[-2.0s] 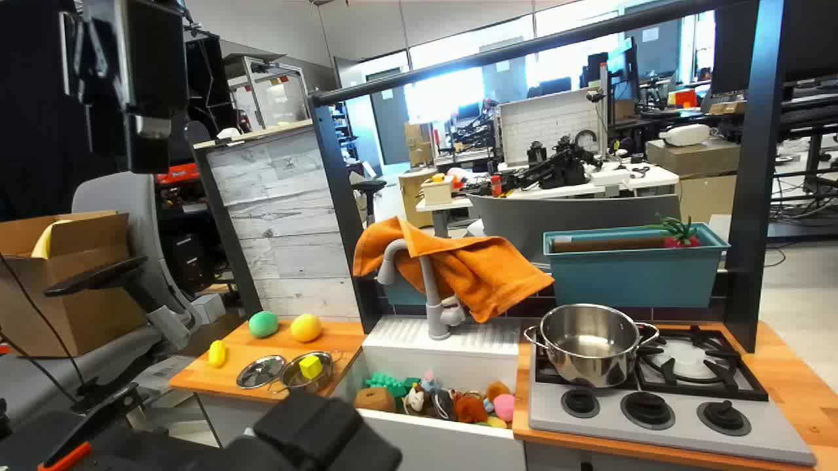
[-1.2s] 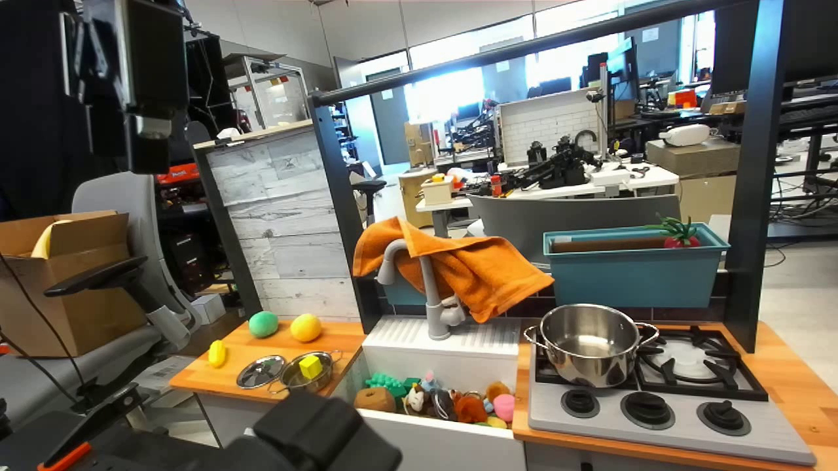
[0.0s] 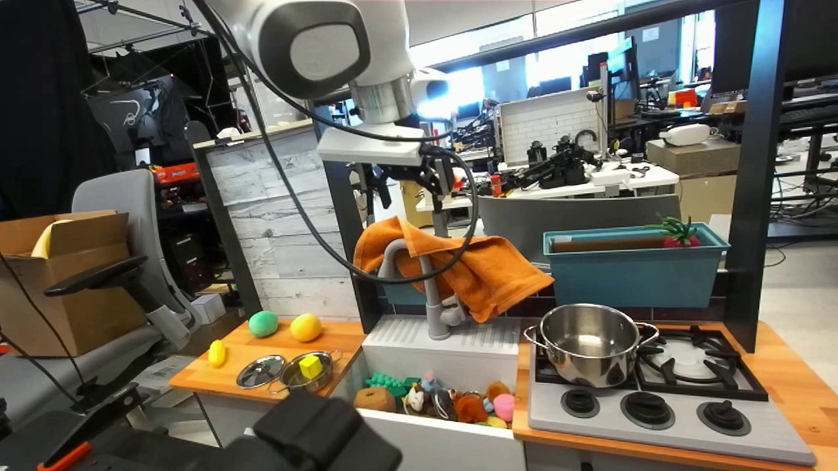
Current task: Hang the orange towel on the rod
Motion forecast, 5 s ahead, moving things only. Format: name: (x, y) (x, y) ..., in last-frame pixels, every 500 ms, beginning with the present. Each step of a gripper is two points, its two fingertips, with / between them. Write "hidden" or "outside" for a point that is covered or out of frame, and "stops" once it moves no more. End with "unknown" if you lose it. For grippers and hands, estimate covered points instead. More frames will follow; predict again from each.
orange towel: (453, 267) (454, 269) (456, 272) (454, 264) (450, 234) (448, 179) (441, 104) (424, 26) (455, 16) (463, 36) (472, 70)
gripper: (437, 211)/(390, 207) (470, 238)/(428, 239) (462, 255)/(436, 254) (449, 238)/(446, 238) (442, 179)/(440, 179) (432, 99)/(430, 97) outside outside outside outside outside

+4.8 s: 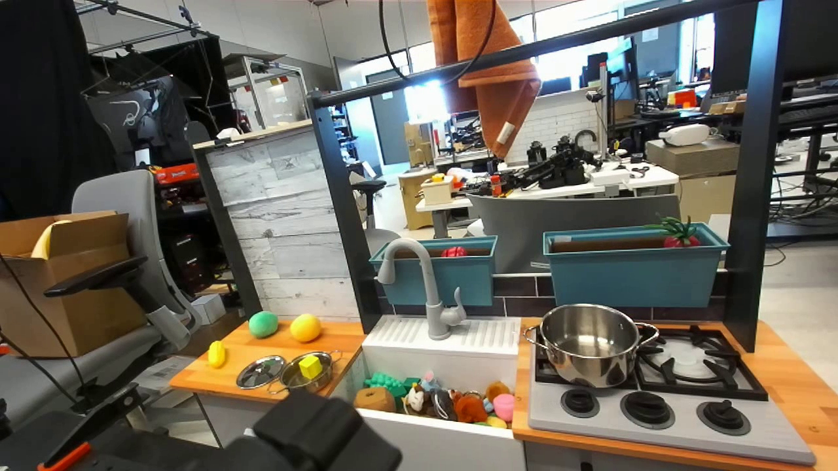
orange towel: (482, 65) (456, 78) (447, 74) (443, 78) (446, 97) (444, 105) (440, 105) (436, 105) stops
gripper: outside outside outside (377, 12)/(374, 9) (390, 78)/(387, 75) (413, 122)/(412, 119) (432, 142)/(431, 140) (438, 149)/(436, 146) (439, 157)/(438, 155) stops

